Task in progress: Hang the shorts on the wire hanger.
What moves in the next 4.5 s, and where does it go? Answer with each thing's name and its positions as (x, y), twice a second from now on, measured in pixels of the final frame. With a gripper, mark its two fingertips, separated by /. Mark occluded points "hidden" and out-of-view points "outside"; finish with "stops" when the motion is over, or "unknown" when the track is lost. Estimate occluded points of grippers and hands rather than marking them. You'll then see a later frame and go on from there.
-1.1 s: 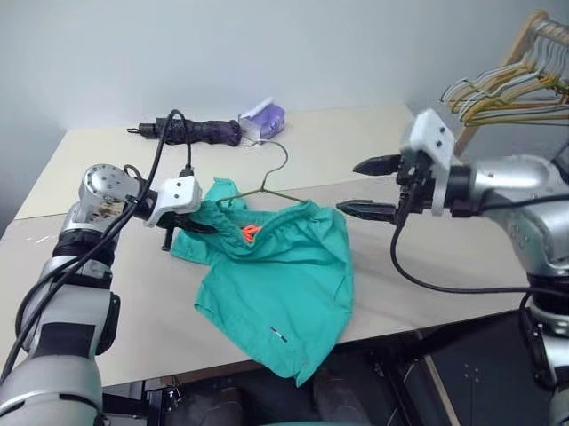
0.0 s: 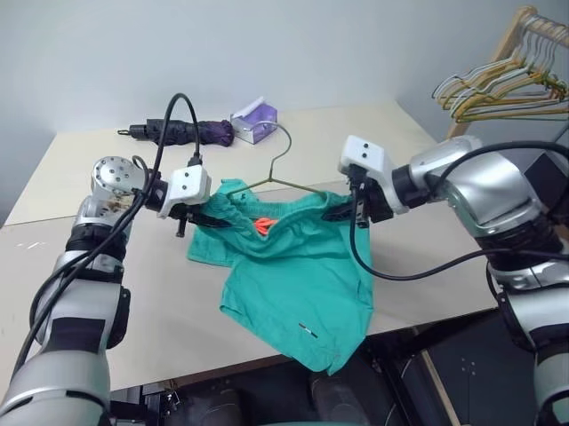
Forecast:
teal shorts: (294, 269) (312, 276) (318, 276) (353, 250) (430, 229) (493, 223) (513, 238) (521, 244) (521, 244) (541, 295)
olive wire hanger: (273, 180) (319, 194) (344, 193) (421, 165) (476, 162) hidden hidden hidden hidden hidden
left gripper: (230, 222)/(232, 225) (216, 145)/(227, 186) (251, 115)/(271, 159) (268, 100)/(290, 139) (278, 73)/(300, 110) (278, 63)/(301, 101) (275, 59)/(299, 99) (268, 68)/(294, 107) (252, 92)/(281, 131) (213, 174)/(237, 216)
right gripper: (323, 214)/(321, 218) (362, 236)/(360, 240) (376, 241)/(374, 244) (415, 221)/(413, 225) (473, 204)/(470, 209) (517, 180)/(514, 185) outside outside outside (374, 160)/(352, 193)

